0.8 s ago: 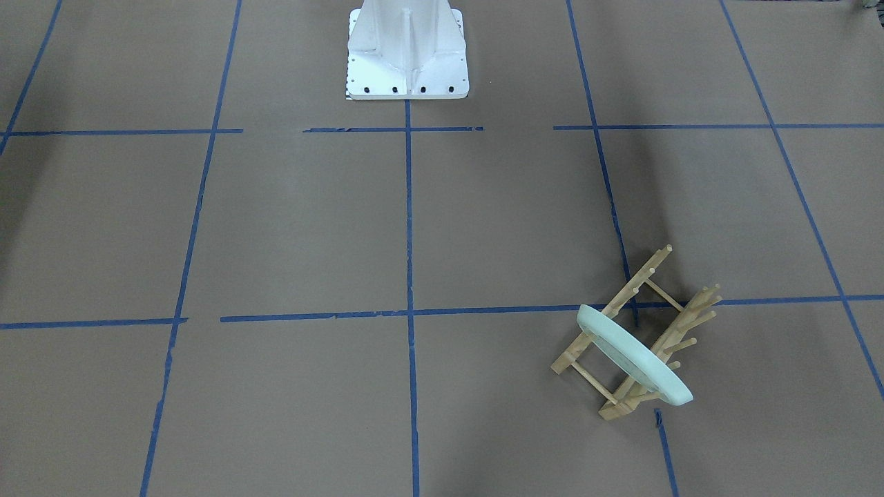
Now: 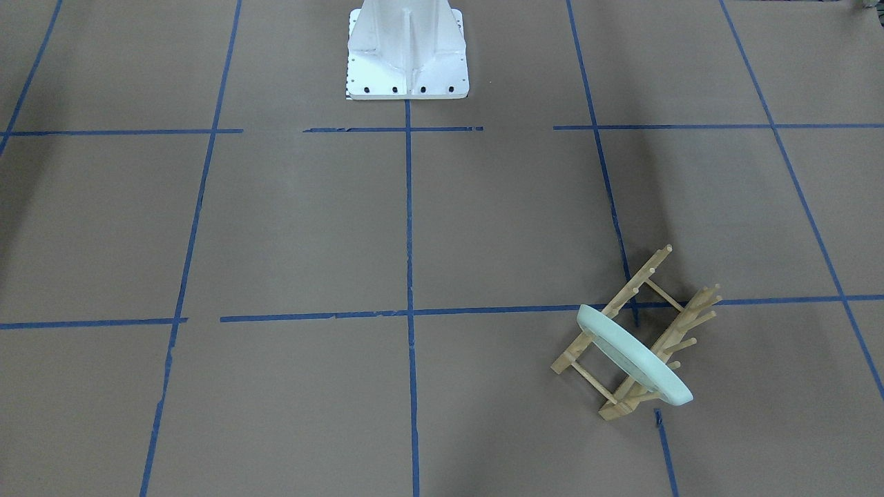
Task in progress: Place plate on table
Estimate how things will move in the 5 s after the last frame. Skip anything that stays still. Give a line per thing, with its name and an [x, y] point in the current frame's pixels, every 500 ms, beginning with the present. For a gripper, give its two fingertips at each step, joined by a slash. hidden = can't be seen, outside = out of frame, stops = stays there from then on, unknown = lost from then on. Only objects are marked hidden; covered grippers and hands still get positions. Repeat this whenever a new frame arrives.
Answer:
pale green plate: [634, 355] [634, 355] [634, 355] [634, 355] [634, 355] [634, 355] [636, 361] [641, 373] [603, 323] [561, 267] [525, 219]
robot's left gripper: outside outside outside [792, 323]/[798, 333] [703, 348]/[708, 364] [675, 364]/[676, 380] [655, 377]/[654, 385] [653, 377]/[653, 378] [658, 339]/[658, 339] [552, 261]/[551, 262] [489, 235]/[488, 235]

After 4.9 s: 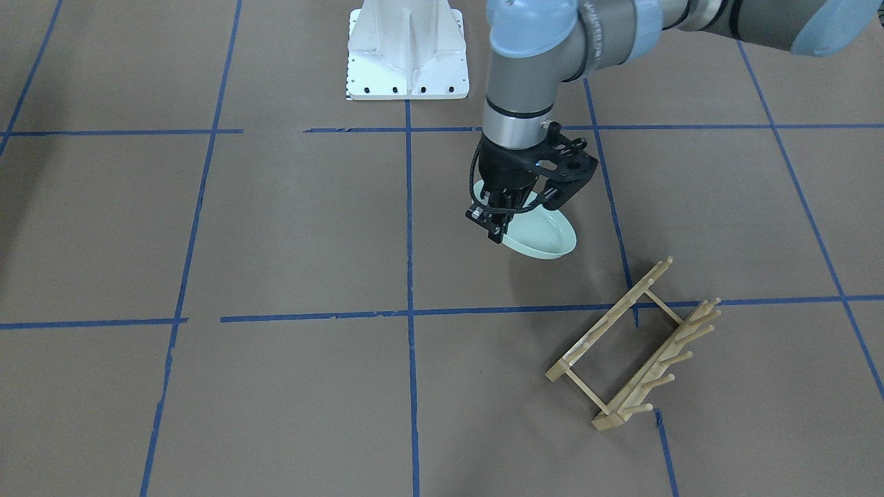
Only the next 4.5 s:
pale green plate: [526, 221] [520, 211] [513, 201] [507, 191] stops
robot's left gripper: [496, 236]/[495, 237] [472, 224]/[471, 225] [469, 211]/[467, 213] [505, 224]/[471, 244] [706, 264]/[644, 282] outside outside outside outside outside

